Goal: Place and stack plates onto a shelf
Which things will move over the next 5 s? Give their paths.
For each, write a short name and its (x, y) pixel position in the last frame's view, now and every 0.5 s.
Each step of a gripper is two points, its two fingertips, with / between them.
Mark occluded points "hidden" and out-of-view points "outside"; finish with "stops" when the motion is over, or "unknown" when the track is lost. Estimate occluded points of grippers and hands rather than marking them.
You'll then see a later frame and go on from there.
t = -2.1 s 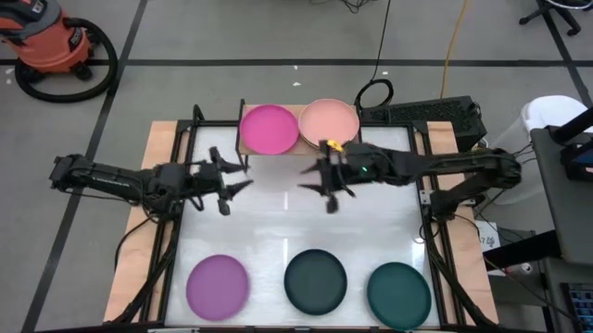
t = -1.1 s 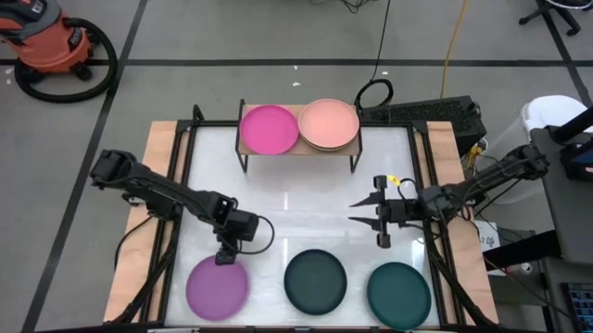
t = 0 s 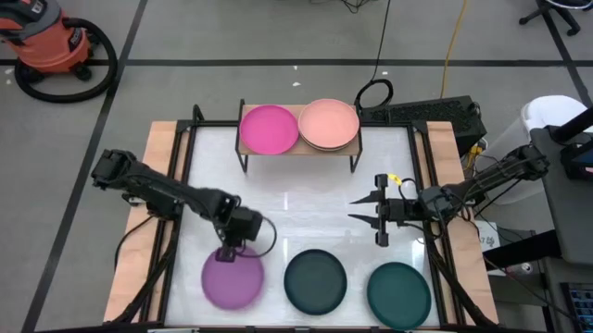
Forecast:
purple plate: (233, 277) (268, 183) (264, 137) (266, 135) (268, 131) stops
robot's left gripper: (240, 246)/(240, 246) (254, 155)/(254, 155) (243, 116)/(244, 117) (245, 115)/(246, 116) (247, 99)/(249, 101) (258, 94)/(262, 100) (266, 149)/(267, 156) (261, 155)/(263, 163) stops
robot's right gripper: (348, 213)/(348, 203) (348, 213)/(348, 203) (347, 213)/(347, 204) (346, 214)/(346, 204) (346, 214)/(346, 204) (345, 211)/(345, 202) (345, 212)/(345, 203) (339, 198)/(340, 189) (366, 241)/(365, 234) (386, 260)/(384, 254) (388, 262)/(385, 256)

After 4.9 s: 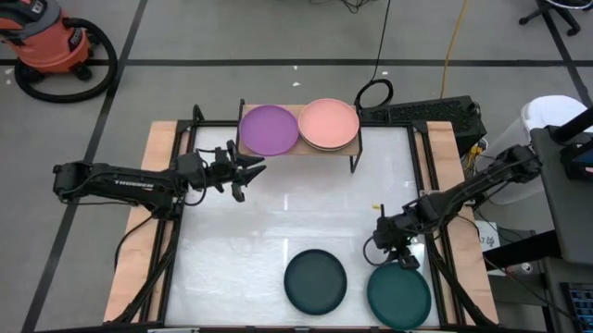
teal plate: (398, 295) (399, 297) (400, 298) (400, 298) (398, 295) (386, 280) (349, 224) (334, 171) (298, 117) (277, 117) (273, 123)
robot's left gripper: (264, 159)/(266, 166) (264, 159)/(266, 166) (264, 159)/(266, 166) (265, 159)/(266, 167) (265, 160)/(266, 167) (265, 160)/(266, 167) (264, 158)/(266, 165) (264, 157)/(266, 164) (260, 150)/(263, 157) (244, 141)/(248, 147) (247, 145)/(251, 151)
robot's right gripper: (387, 262)/(384, 255) (386, 263)/(383, 256) (388, 263)/(385, 256) (384, 268)/(381, 261) (384, 266)/(382, 261) (382, 257)/(382, 257) (363, 217)/(363, 217) (354, 151)/(354, 151) (325, 106)/(325, 106) (302, 107)/(303, 107) (295, 114)/(300, 110)

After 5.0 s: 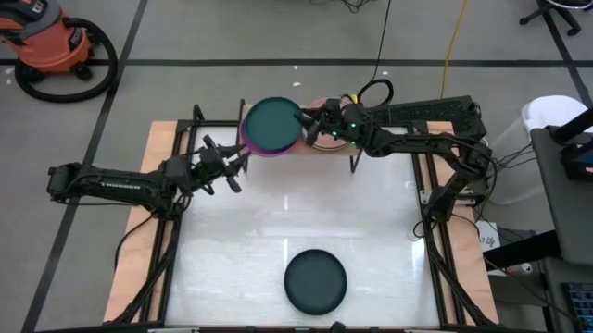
dark green plate: (315, 282) (315, 282) (315, 282) (315, 282) (315, 282) (315, 282) (315, 282) (319, 257) (287, 160) (270, 129) (269, 130)
robot's left gripper: (247, 145)/(251, 151) (260, 171)/(261, 179) (278, 170)/(279, 179) (279, 170)/(281, 179) (280, 189)/(280, 198) (281, 258)/(276, 264) (290, 271)/(284, 273) (294, 263)/(294, 263) (264, 163)/(264, 163) (253, 145)/(251, 148) (252, 139)/(250, 151)
robot's right gripper: (295, 114)/(300, 110) (312, 120)/(317, 112) (304, 130)/(309, 124) (296, 131)/(301, 125) (313, 134)/(318, 126) (338, 141)/(343, 132) (341, 149)/(346, 140) stops

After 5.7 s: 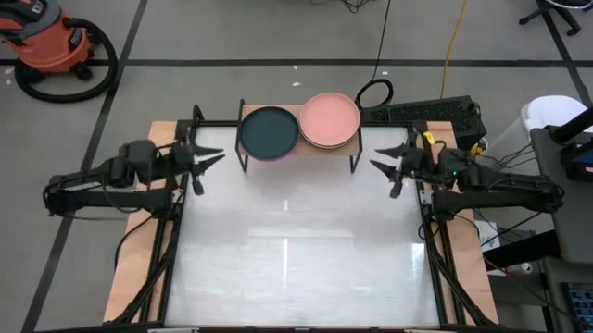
robot's left gripper: (225, 149)/(227, 154) (226, 163)/(226, 163) (223, 166)/(223, 166) (226, 170)/(226, 170) (232, 173)/(232, 173) stops
robot's right gripper: (369, 159)/(372, 150) (375, 173)/(375, 173) (380, 175)/(380, 175) (378, 179)/(378, 179) (374, 182)/(374, 182) (371, 189)/(371, 189) (372, 187)/(372, 187) (375, 181)/(375, 181) stops

